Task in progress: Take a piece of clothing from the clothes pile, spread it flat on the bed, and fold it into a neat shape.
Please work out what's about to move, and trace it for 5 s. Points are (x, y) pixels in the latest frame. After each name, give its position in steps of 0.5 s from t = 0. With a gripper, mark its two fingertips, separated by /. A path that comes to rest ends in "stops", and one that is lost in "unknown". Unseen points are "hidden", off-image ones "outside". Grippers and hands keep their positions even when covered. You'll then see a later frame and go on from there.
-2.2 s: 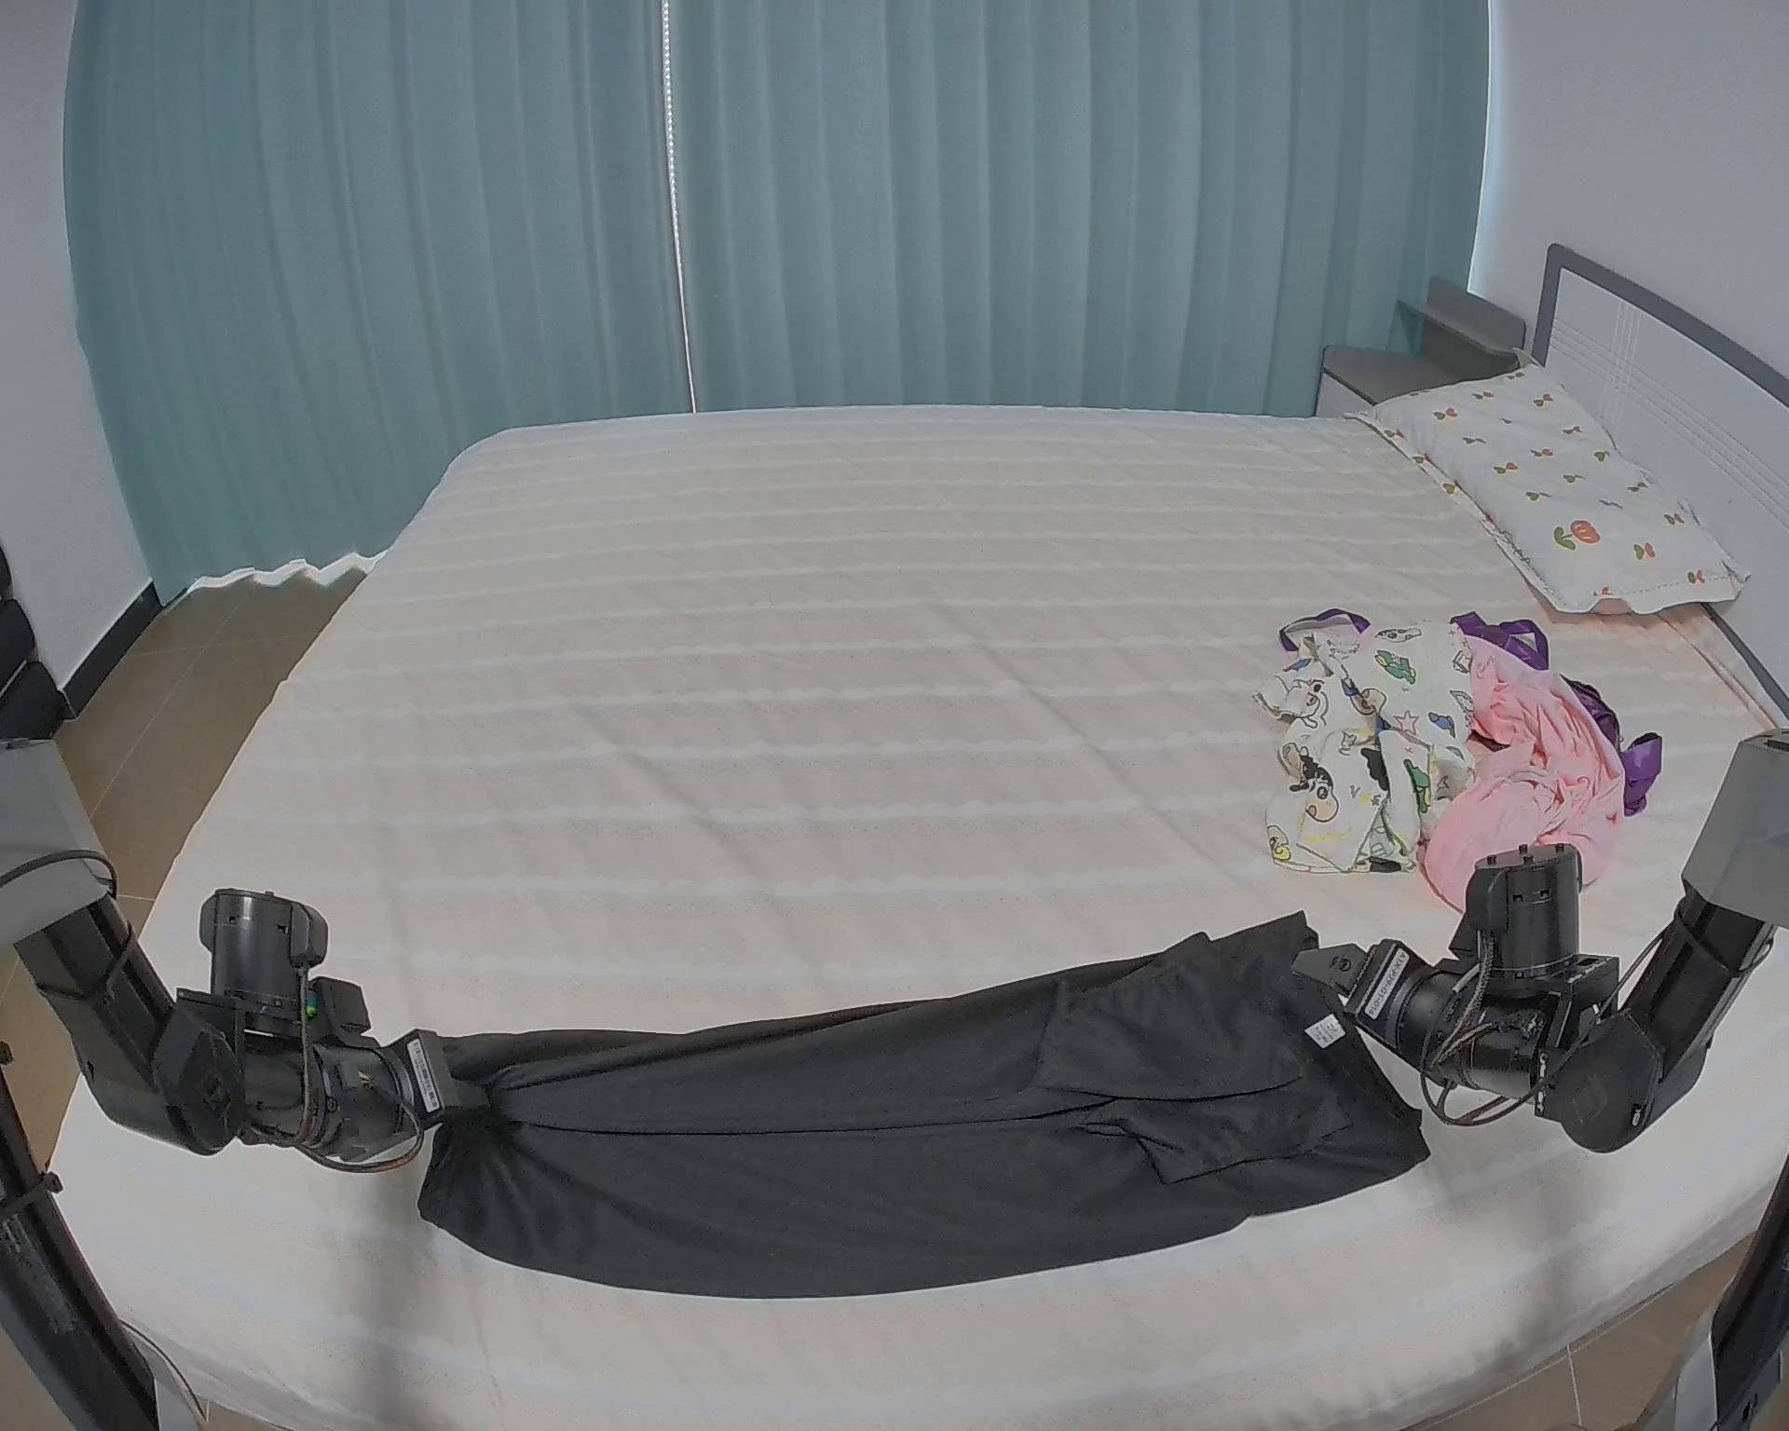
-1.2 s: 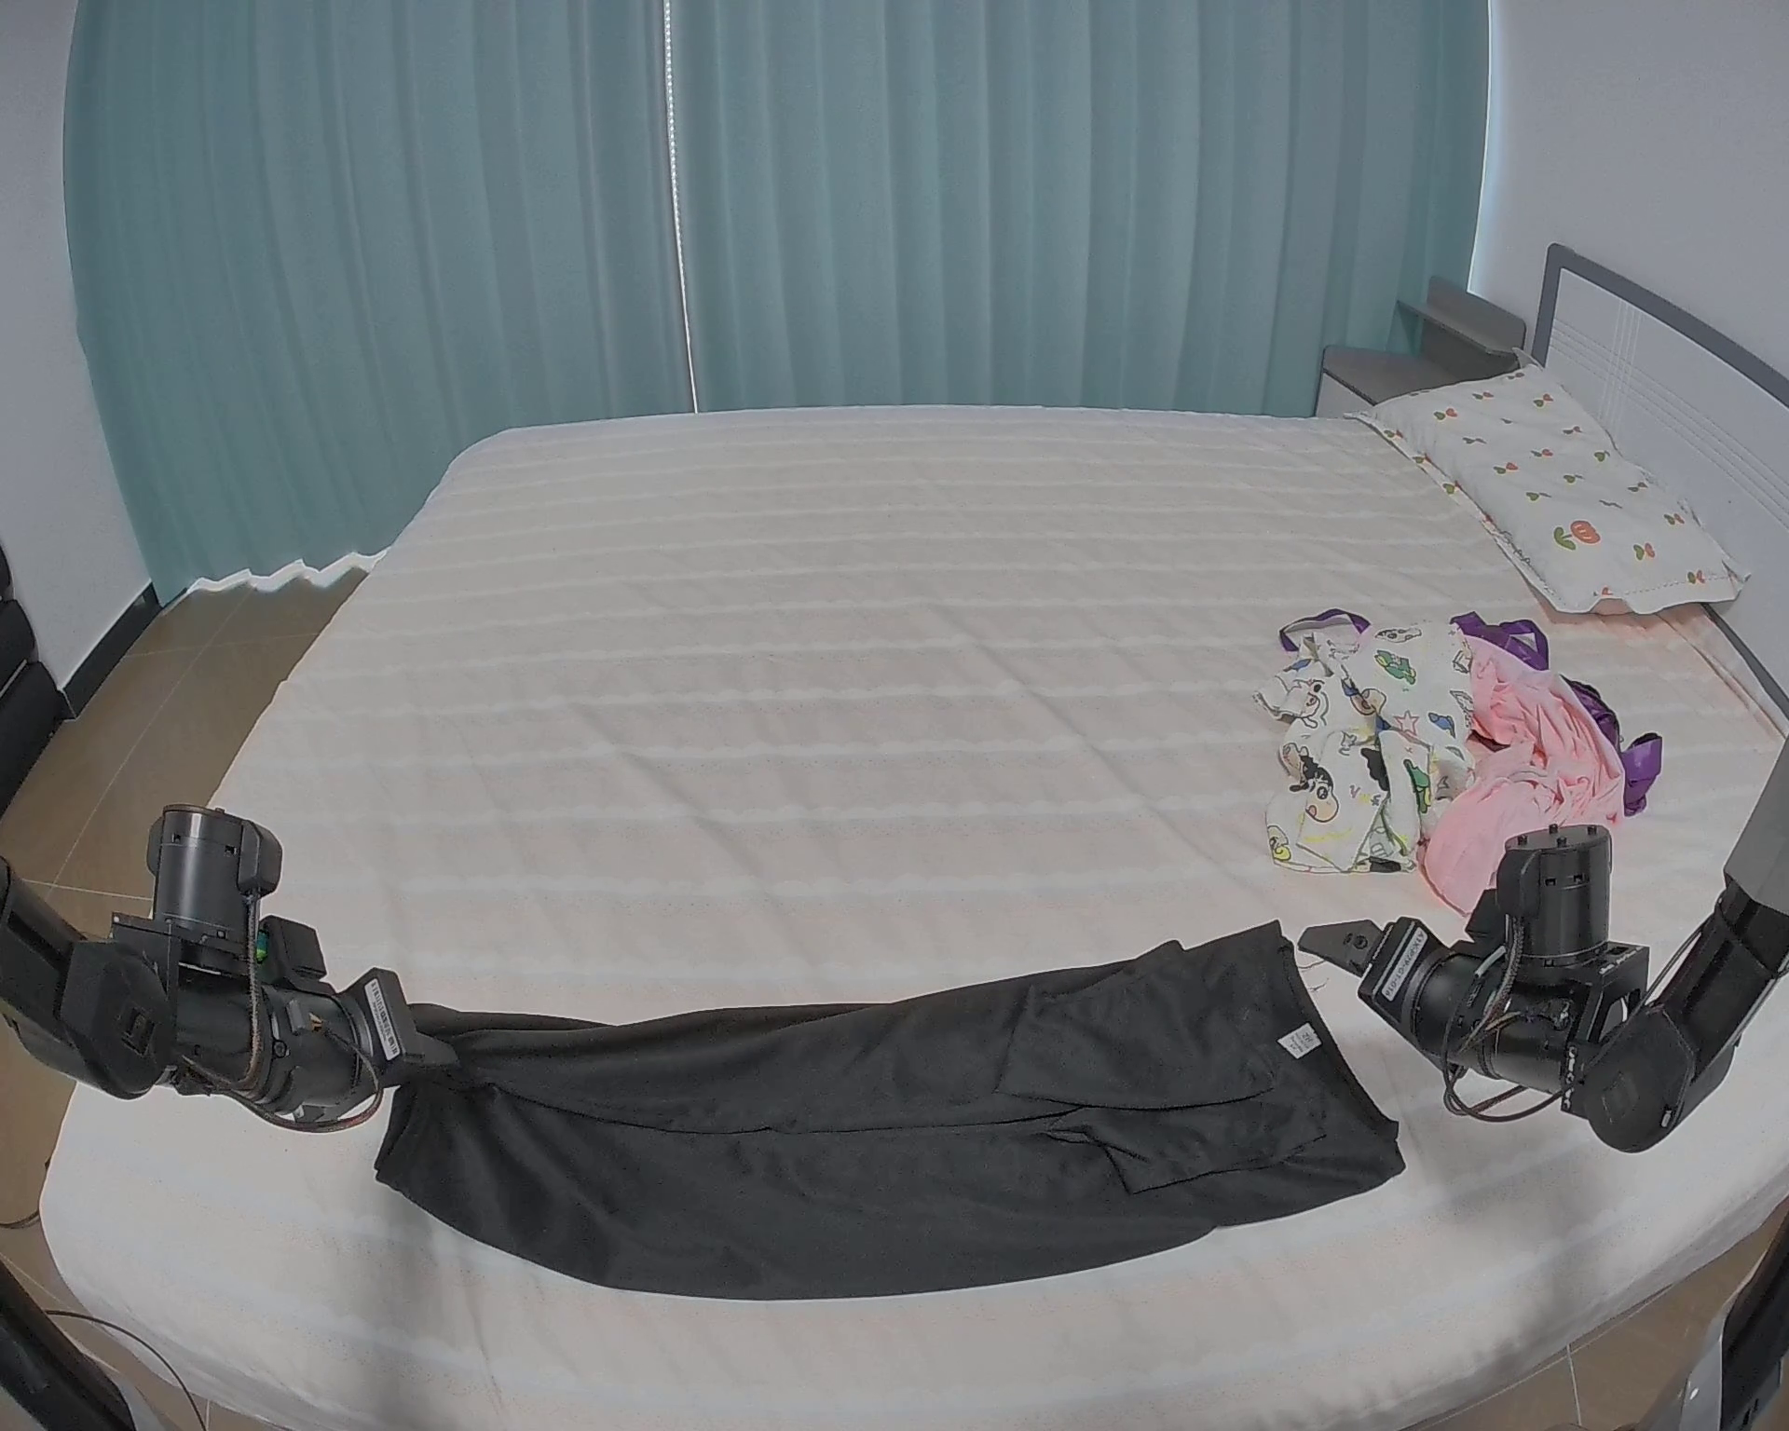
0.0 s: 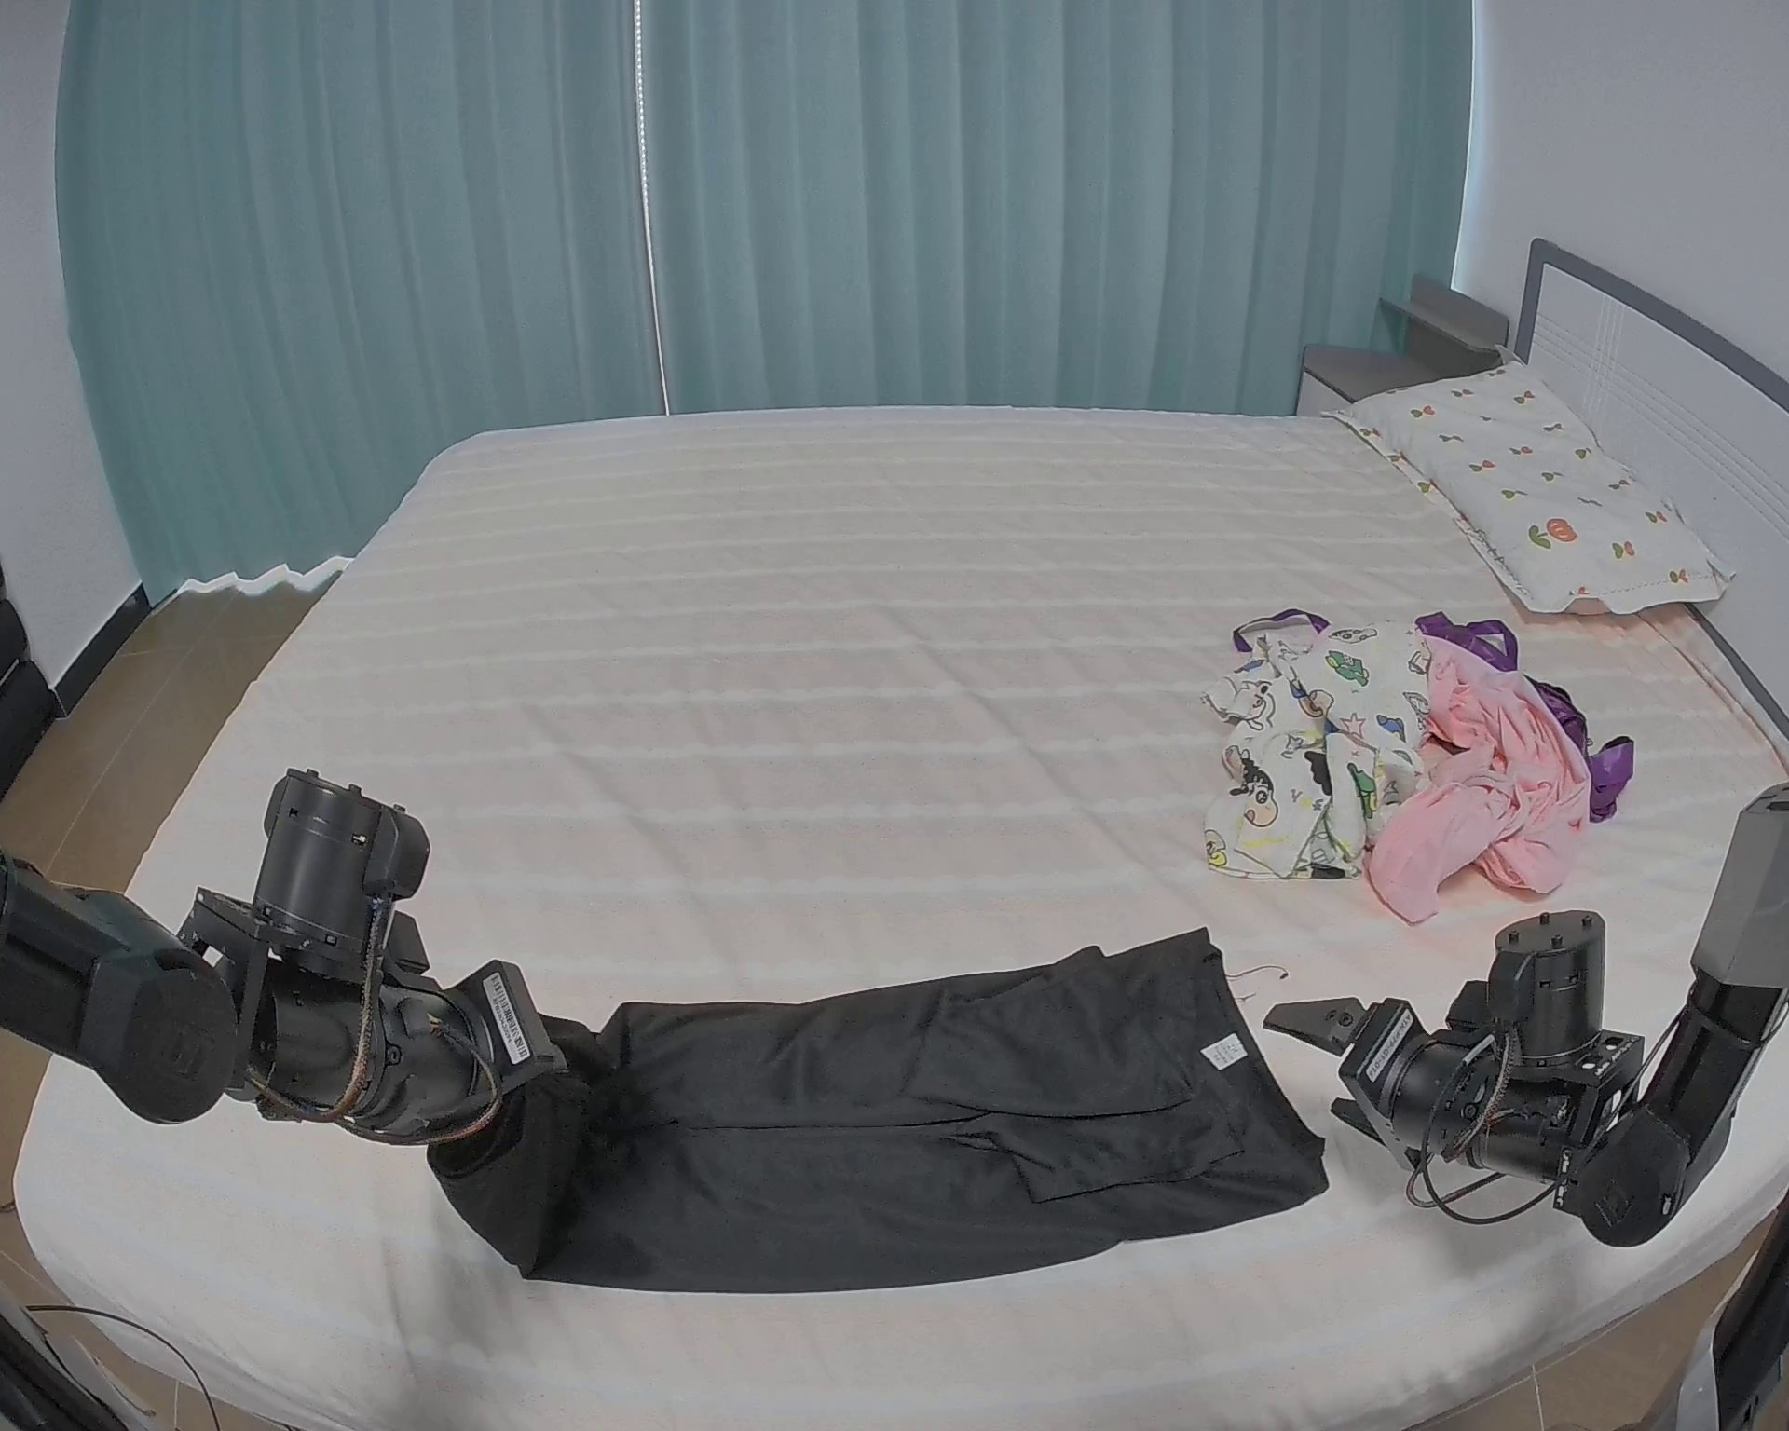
black shirt: (881, 1124) (842, 1128) (834, 1093) (825, 1081) (815, 1078) (762, 1075) (681, 1074) (648, 1075) (646, 1078) (654, 1052) (670, 1040)
robot's left gripper: (548, 1071)/(562, 1063) (550, 1068)/(563, 1060) (548, 1060)/(561, 1052) (576, 1011)/(589, 1001) (607, 1010)/(621, 1000) (644, 1011)/(659, 1002) (725, 986)/(740, 977) (754, 972)/(778, 955) (685, 965)/(795, 848) (598, 1075)/(685, 954) (563, 1100)/(633, 977)
robot's right gripper: (1276, 1010)/(1339, 1097) (1276, 1013)/(1339, 1099) (1276, 1014)/(1340, 1100) (1277, 1013)/(1340, 1099) (1277, 1013)/(1340, 1100) (1277, 1013)/(1340, 1100) (1276, 1016)/(1340, 1103) (1274, 1021)/(1338, 1106) (1271, 1031)/(1336, 1114) (1253, 1039)/(1322, 1120) (1085, 996)/(1175, 1049)

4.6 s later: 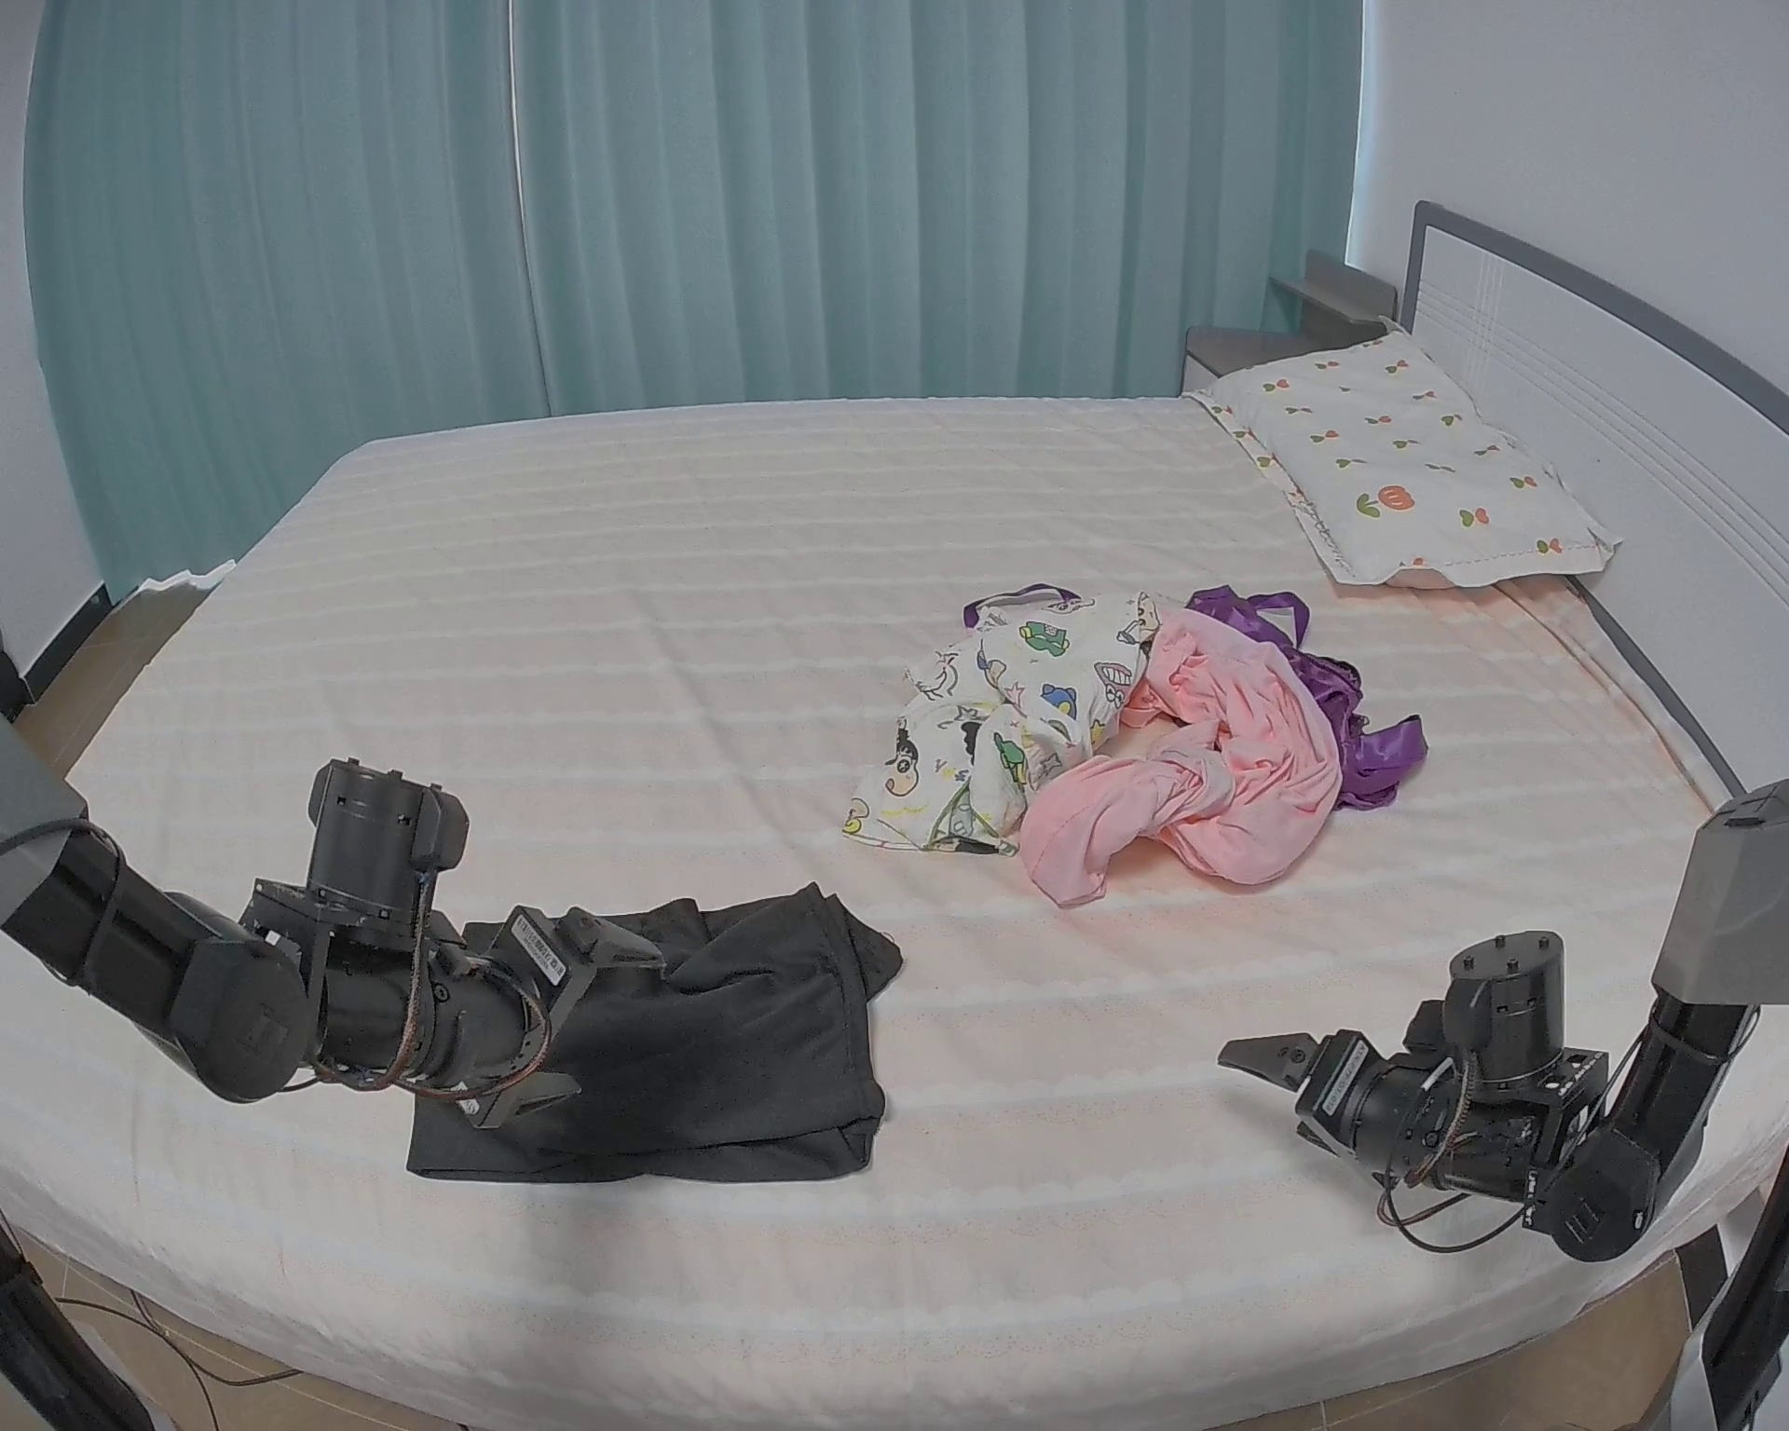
black shirt: (657, 1042) (674, 1040) (788, 1048) (840, 1064) (864, 1070) (873, 1070) stops
robot's left gripper: (578, 1083)/(659, 961) (558, 1102)/(625, 978) (499, 1080)/(549, 953) (494, 1065)/(535, 936) (493, 1069)/(535, 941) (496, 1076)/(538, 950) (507, 1090)/(551, 966) (516, 1101)/(562, 979) stops
robot's right gripper: (1231, 1045)/(1305, 1118) (1039, 999)/(1131, 1048) (1019, 1049)/(1114, 1086) (1028, 1052)/(1123, 1087) (1100, 1093)/(1109, 1095) (1138, 1134)/(1143, 1135) (1084, 1059)/(1188, 1083) (1040, 935)/(1130, 979) (1033, 864)/(1116, 908) (1036, 888)/(1090, 916) (1078, 895)/(1082, 897)

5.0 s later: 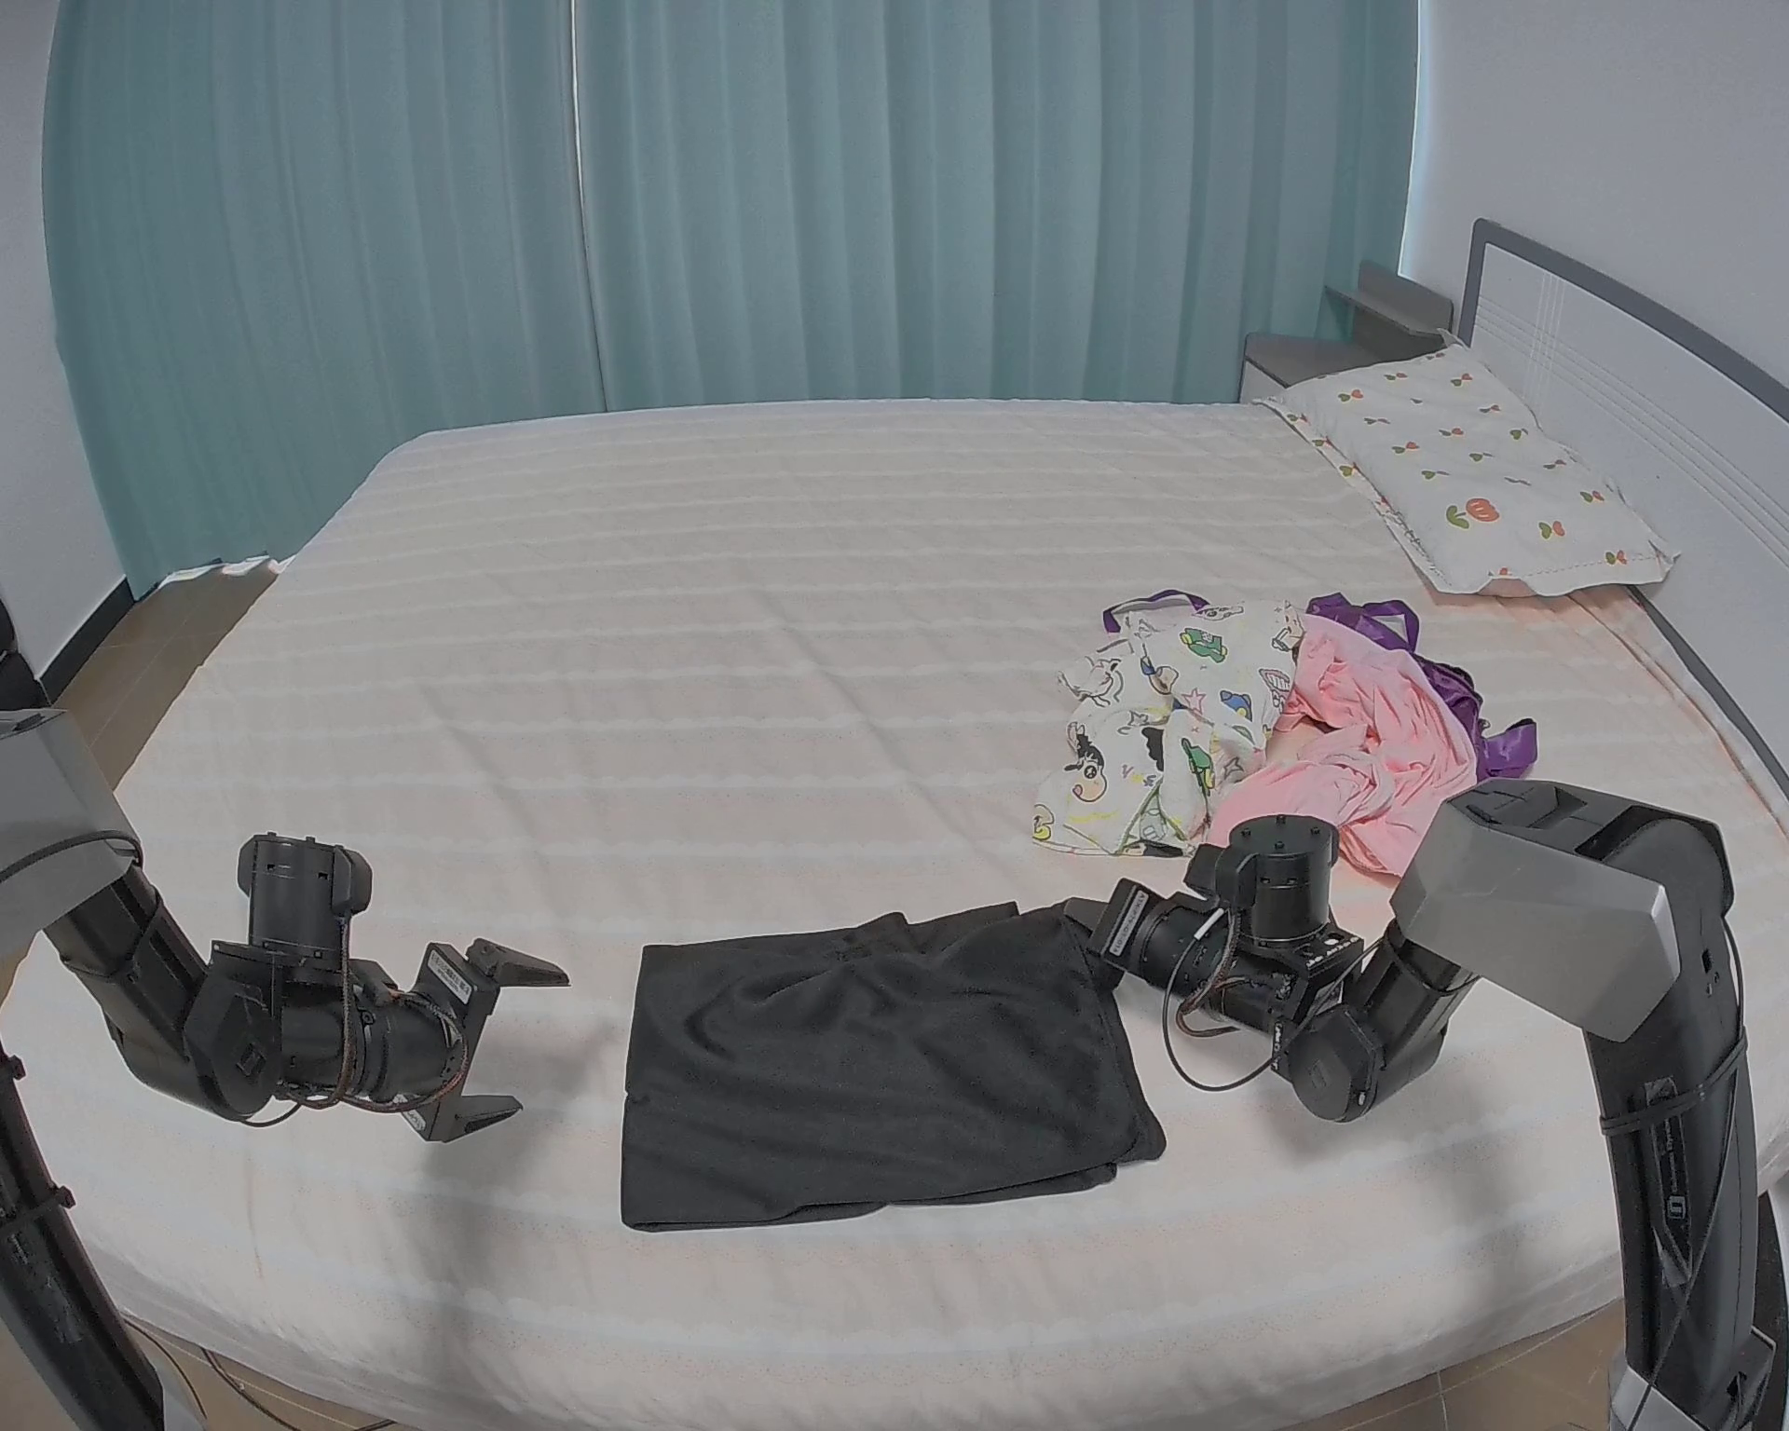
robot's right gripper: (1078, 895)/(1082, 897) (1111, 872)/(1115, 875) (1124, 882)/(1131, 887) (1092, 913)/(1168, 956) (1016, 998)/(1101, 1019) (965, 1020)/(1055, 1039) (984, 1057)/(994, 1059) (1008, 1064)/(1018, 1068) (1022, 1069)/(1031, 1073) (1035, 1066)/(1045, 1069) (998, 1063)/(1086, 1080)

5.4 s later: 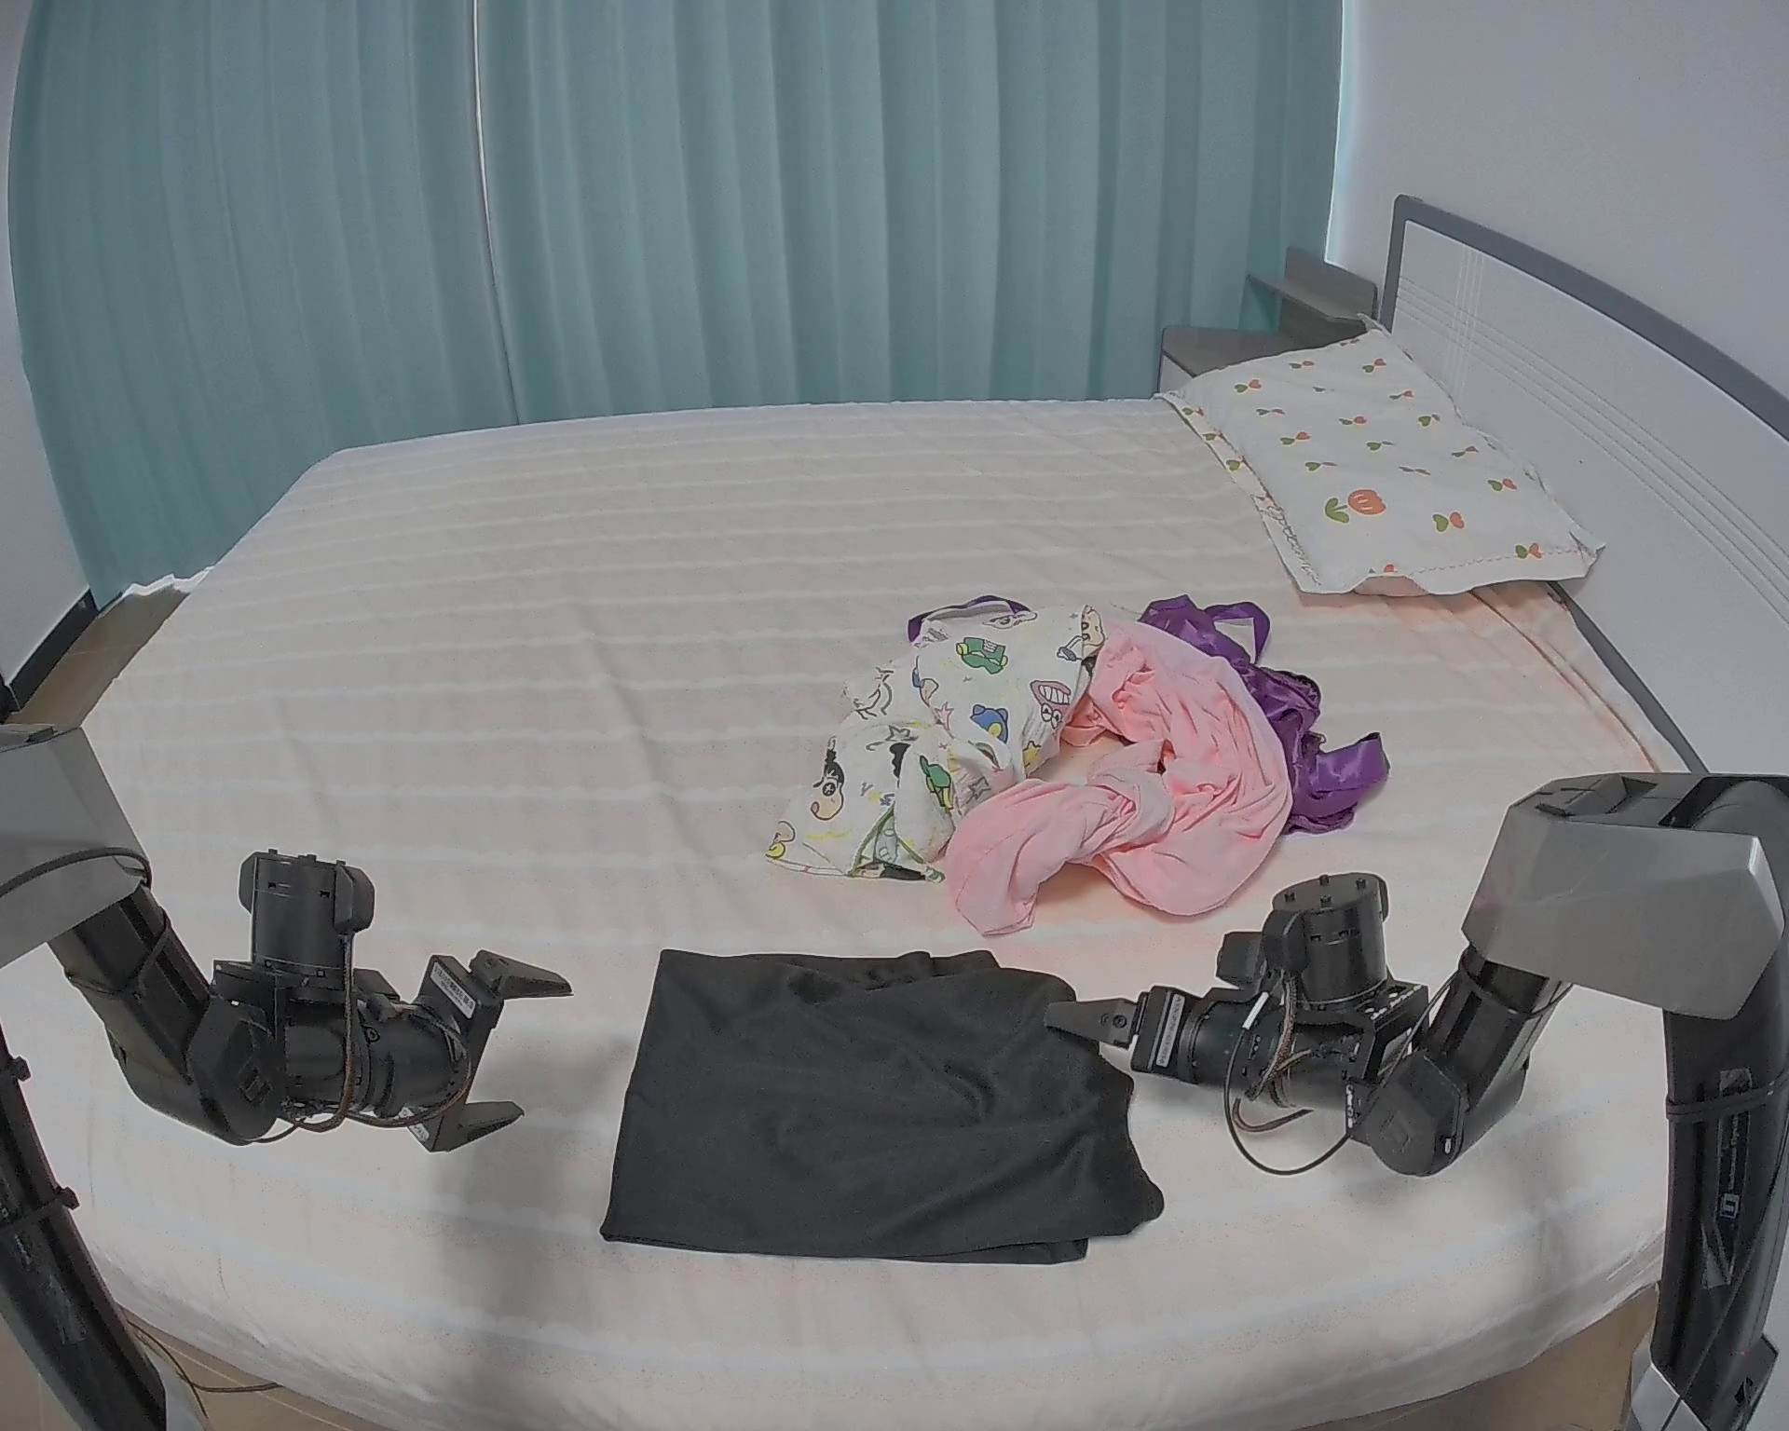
black shirt: (872, 1107) (872, 1107) (877, 1105) (884, 1102) (886, 1101) (886, 1101) (886, 1101) (891, 1106) (892, 1107) (903, 1110) (917, 1114)
robot's right gripper: (1056, 1005)/(1146, 1035) (1059, 975)/(1106, 1011) (1082, 972)/(1086, 975) (1107, 947)/(1111, 950) (1070, 926)/(1154, 964) (1101, 1037)/(1191, 1073) (1107, 1131)/(1165, 1149) (1158, 1169)/(1164, 1170) (1117, 1161)/(1212, 1176) (1121, 1110)/(1214, 1133) (1120, 1108)/(1213, 1131)

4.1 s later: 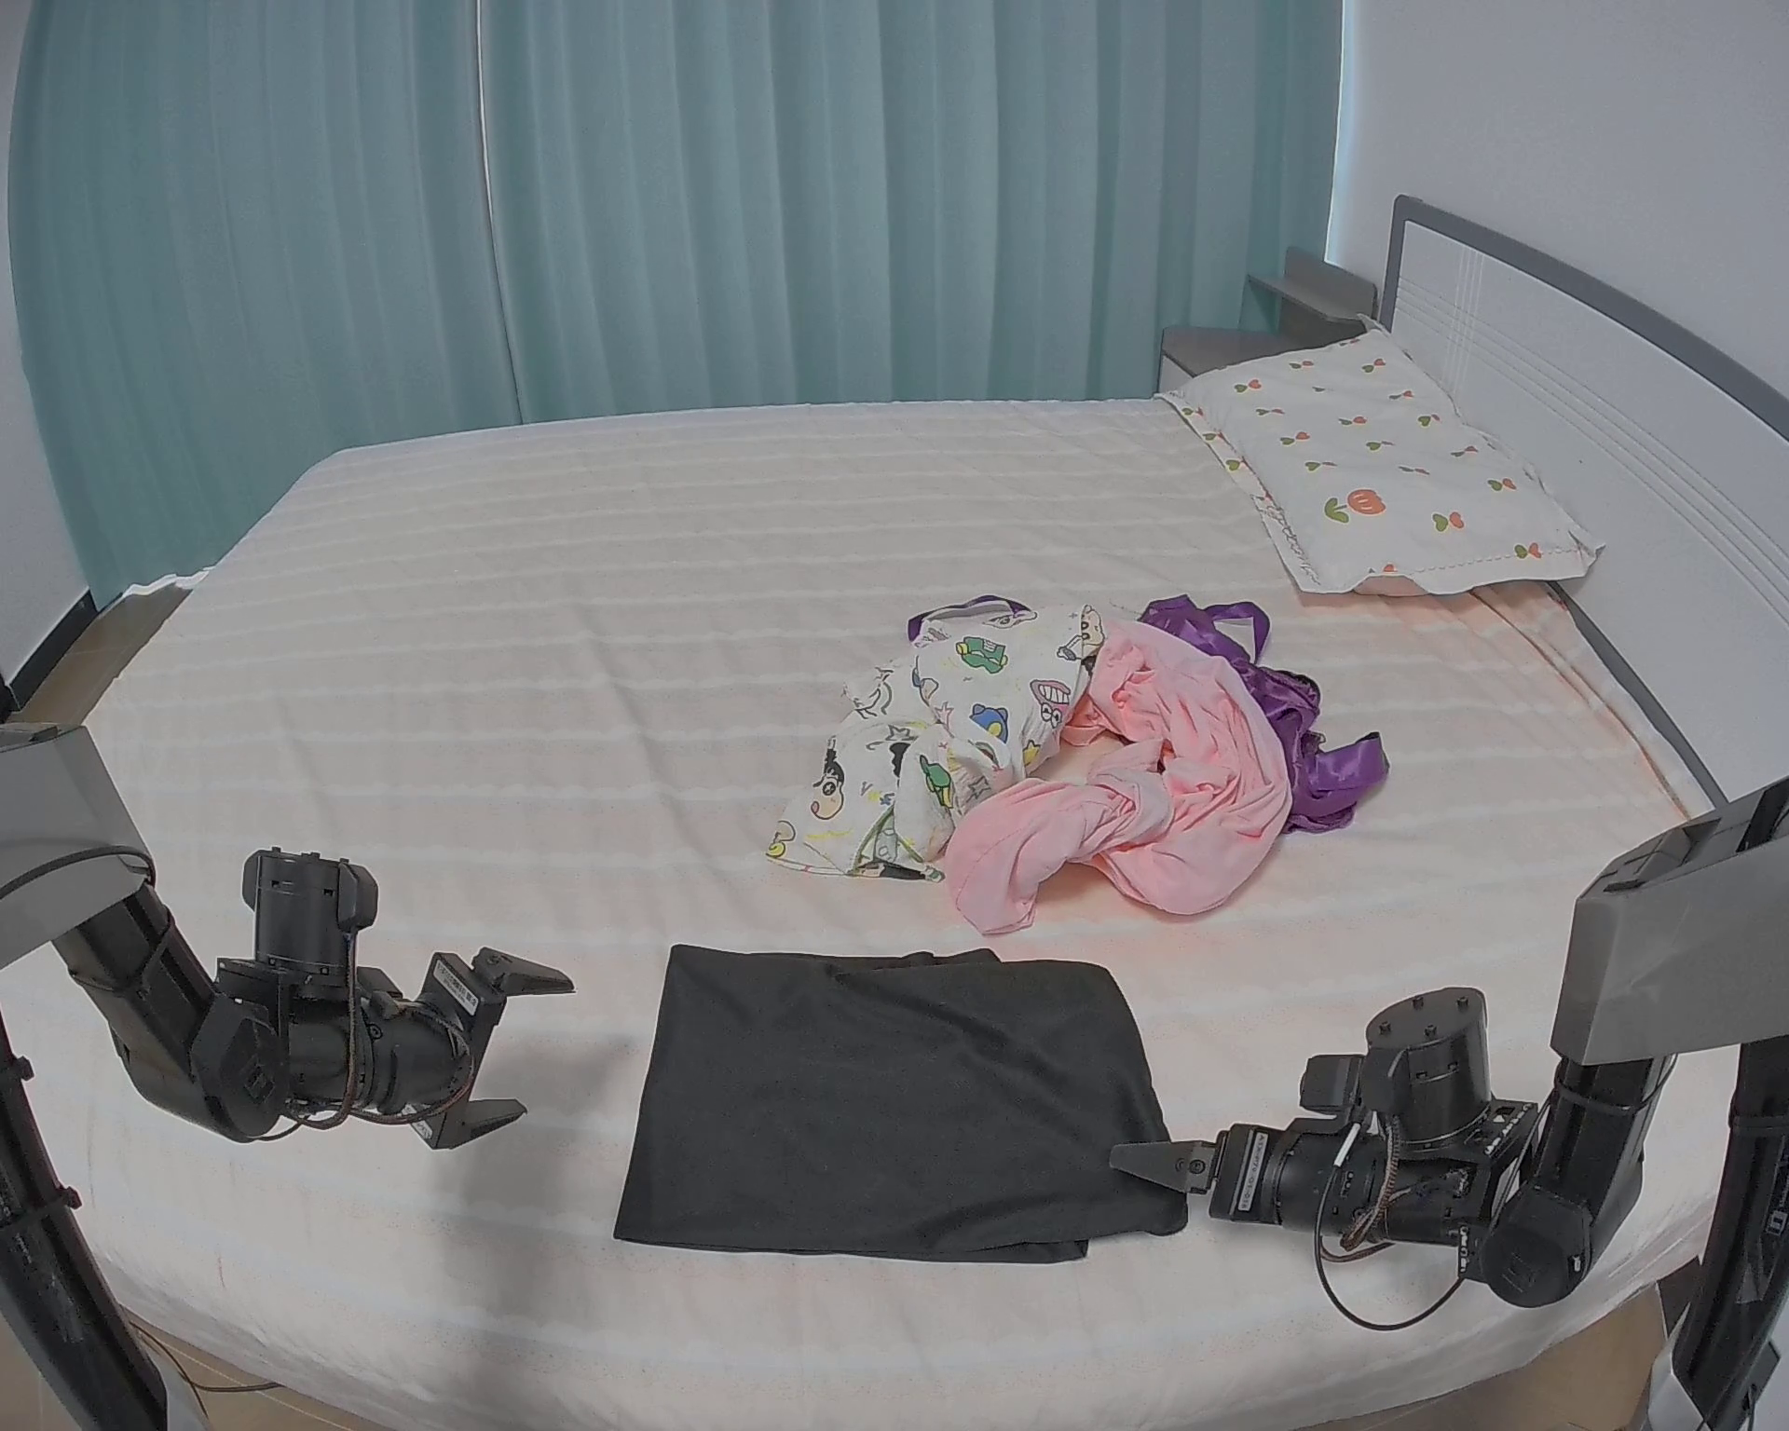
black shirt: (892, 1107) (906, 1111) (920, 1115) (933, 1118) (941, 1118) stops
robot's left gripper: (524, 1104)/(570, 986) (524, 1104)/(571, 986) (524, 1106)/(572, 988) (525, 1107)/(572, 990) (525, 1106)/(572, 988) (525, 1106)/(572, 988) (524, 1106)/(572, 988) (524, 1108)/(572, 990) (524, 1109)/(571, 991) (512, 1079)/(555, 957) (357, 933)/(396, 803)
robot's right gripper: (1119, 1148)/(1214, 1165) (1120, 1107)/(1213, 1130) (1120, 1112)/(1213, 1135) (1140, 1176)/(1235, 1181) (1203, 1233)/(1209, 1232) (1163, 1168)/(1261, 1160) (1097, 947)/(1178, 981) (1138, 970)/(1142, 973) (1134, 938)/(1185, 978) (1218, 882)/(1285, 946) (1440, 851)/(1508, 890)

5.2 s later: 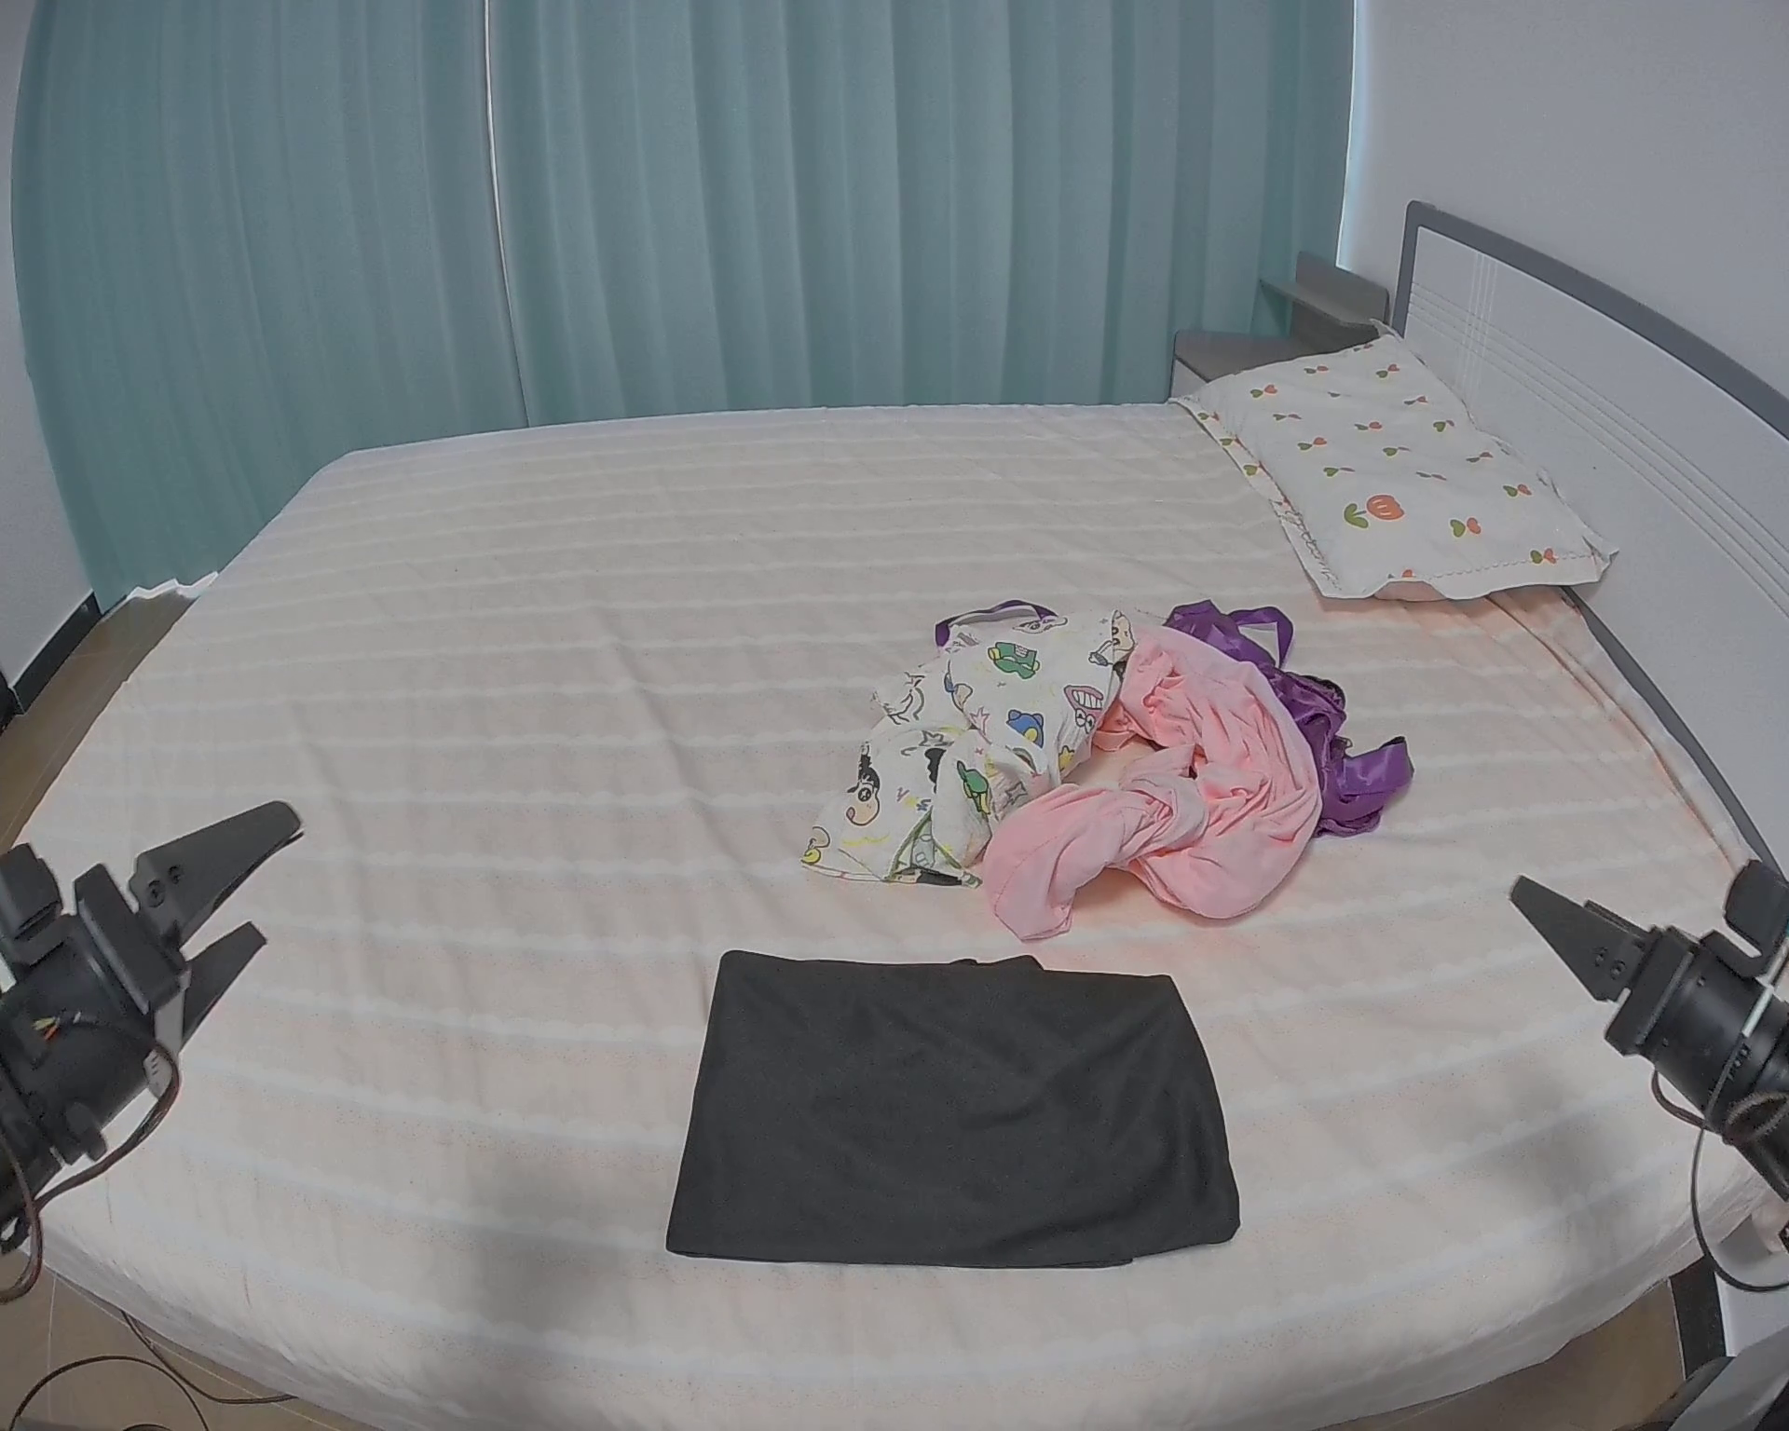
robot's left gripper: (260, 933)/(293, 818) (78, 1035)/(106, 1020) (0, 1122)/(92, 1163) (29, 1168)/(139, 1201) (50, 1170)/(168, 1223) (52, 1169)/(171, 1225) outside/(89, 1178) (75, 1182)/(202, 1250) stops
robot's right gripper: (1525, 879)/(1588, 905) (1639, 1114)/(1702, 1075) (1665, 1219)/(1746, 1147) (1674, 1217)/(1756, 1148) (1672, 1217)/(1757, 1155) (1714, 1183)/outside (1694, 1198)/outside (1662, 1225)/(1762, 1155) (1669, 1217)/(1766, 1149) stops

